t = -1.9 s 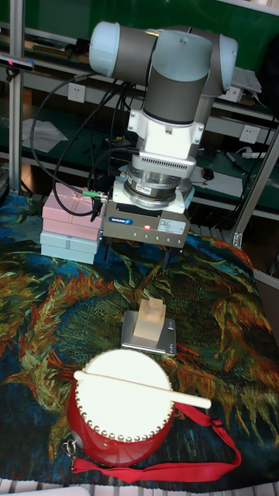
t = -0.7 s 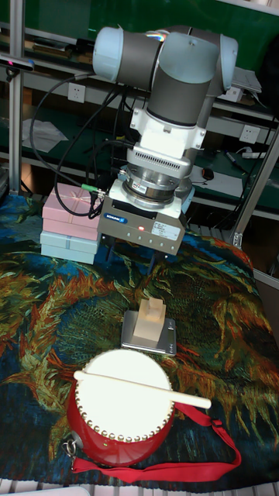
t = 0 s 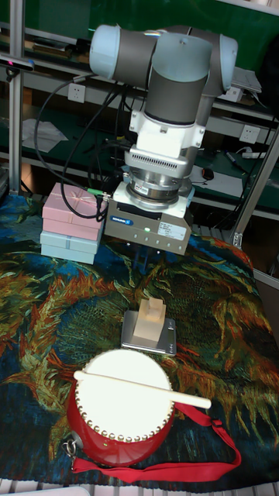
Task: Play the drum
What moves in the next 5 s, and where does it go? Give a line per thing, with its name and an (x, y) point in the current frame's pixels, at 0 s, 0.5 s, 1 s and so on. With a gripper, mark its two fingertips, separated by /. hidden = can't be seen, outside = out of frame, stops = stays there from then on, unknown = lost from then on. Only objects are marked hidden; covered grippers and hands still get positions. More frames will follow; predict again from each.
gripper: (134, 269)/(143, 271) (138, 269)/(143, 270) (137, 266)/(142, 268) (135, 265)/(140, 266) (134, 265)/(139, 266) (133, 266)/(137, 267) (131, 268)/(136, 269) (131, 267)/(136, 268) (131, 260)/(136, 262) (131, 266)/(136, 268) (131, 272)/(136, 273)

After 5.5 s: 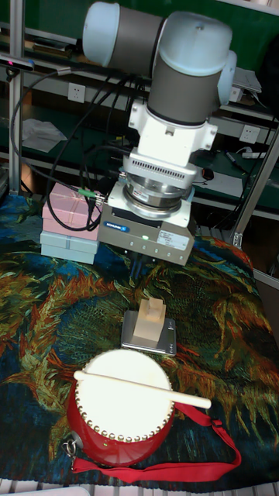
gripper: (131, 278)/(136, 279) (144, 286)/(150, 287) (157, 297)/(163, 298) (164, 305)/(170, 307) (166, 309)/(172, 310) (164, 307)/(170, 309) (165, 306)/(170, 308) (177, 314)/(183, 316) (176, 320)/(182, 322) (175, 325)/(181, 327) (181, 334)/(187, 335)

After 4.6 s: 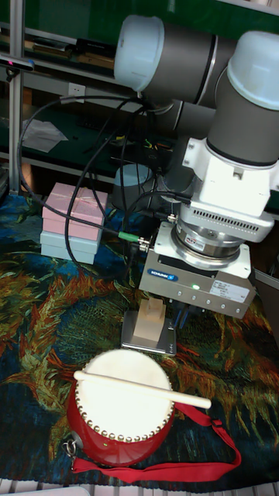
gripper: (175, 326)/(181, 328) (183, 336)/(189, 337) (190, 347)/(197, 348) (187, 356)/(194, 355) (188, 368)/(193, 365) (188, 378)/(191, 374) (189, 386)/(190, 381) (189, 389)/(190, 385) (189, 393)/(191, 389) (186, 395)/(188, 390) (178, 393)/(181, 389)

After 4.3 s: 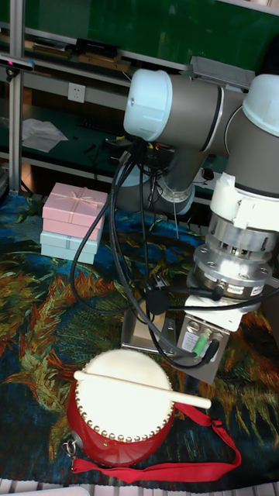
gripper: (190, 395)/(191, 391) (182, 393)/(184, 389) (174, 392)/(176, 388) (174, 384)/(177, 380) (180, 373)/(182, 368) (187, 369)/(188, 364) (195, 367)/(195, 362) (203, 364)/(202, 360) (199, 362)/(199, 355) (194, 359)/(194, 348) (189, 356)/(189, 341)

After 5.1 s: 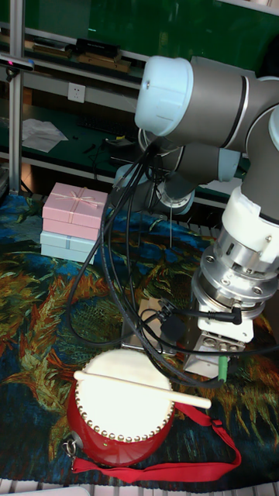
gripper: (188, 355)/(188, 340) (191, 363)/(191, 340) (193, 370)/(193, 339) (196, 382)/(196, 350) (200, 394)/(199, 360) (203, 405)/(201, 370) (200, 410)/(198, 375) (197, 414)/(195, 380) (196, 416)/(194, 384) (195, 418)/(194, 389) (194, 415)/(193, 395)

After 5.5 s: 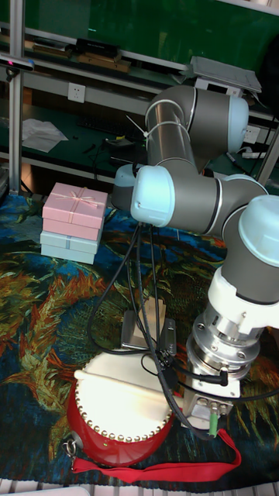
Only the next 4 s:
wooden drumstick: (143, 391) (144, 388) (146, 384) (151, 377) (161, 369) (164, 364) (166, 371) (168, 397) (167, 403)
gripper: (192, 410)/(193, 401) (193, 408)/(193, 399) (193, 405)/(194, 397) (198, 400)/(199, 392) (208, 392)/(210, 383) (212, 387)/(213, 378) (214, 395)/(216, 386) (215, 424)/(217, 415) (213, 431)/(215, 422)

